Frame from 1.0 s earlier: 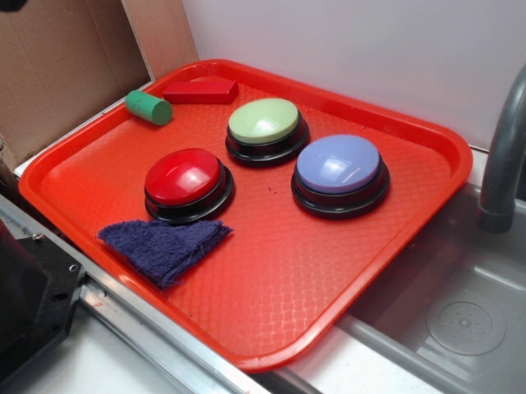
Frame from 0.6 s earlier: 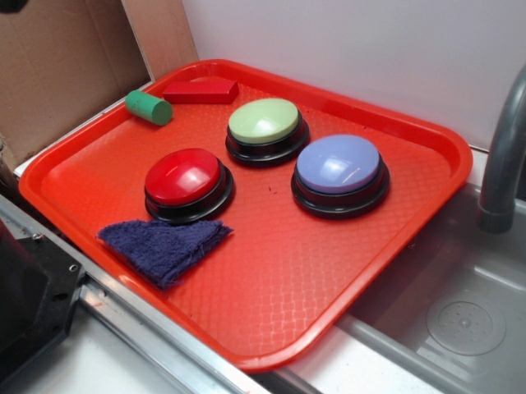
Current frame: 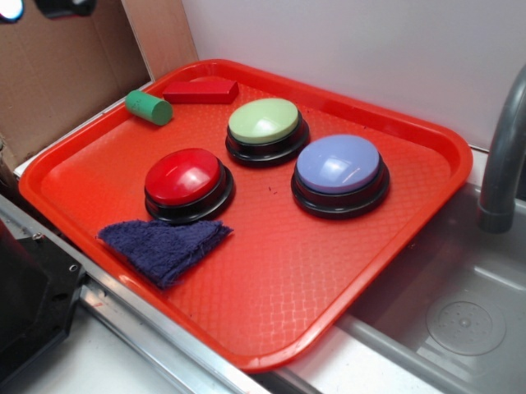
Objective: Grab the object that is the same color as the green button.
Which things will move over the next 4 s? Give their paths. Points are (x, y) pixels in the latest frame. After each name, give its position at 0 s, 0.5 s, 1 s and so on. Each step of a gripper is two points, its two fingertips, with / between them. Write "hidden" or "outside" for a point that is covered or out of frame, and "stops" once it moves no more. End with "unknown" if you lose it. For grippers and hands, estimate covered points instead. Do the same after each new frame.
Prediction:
green cylinder: (149, 108) (150, 107) (155, 104) (161, 102) (164, 101) (167, 99) (163, 94) (152, 81) (131, 53)
robot's right gripper: (17, 23)/(76, 14) (76, 53)/(137, 29) (118, 95)/(170, 72) (140, 114)/(186, 93) (142, 115)/(186, 94) (147, 114)/(179, 97) (144, 116)/(178, 102) (139, 74)/(177, 66) (120, 41)/(154, 37)

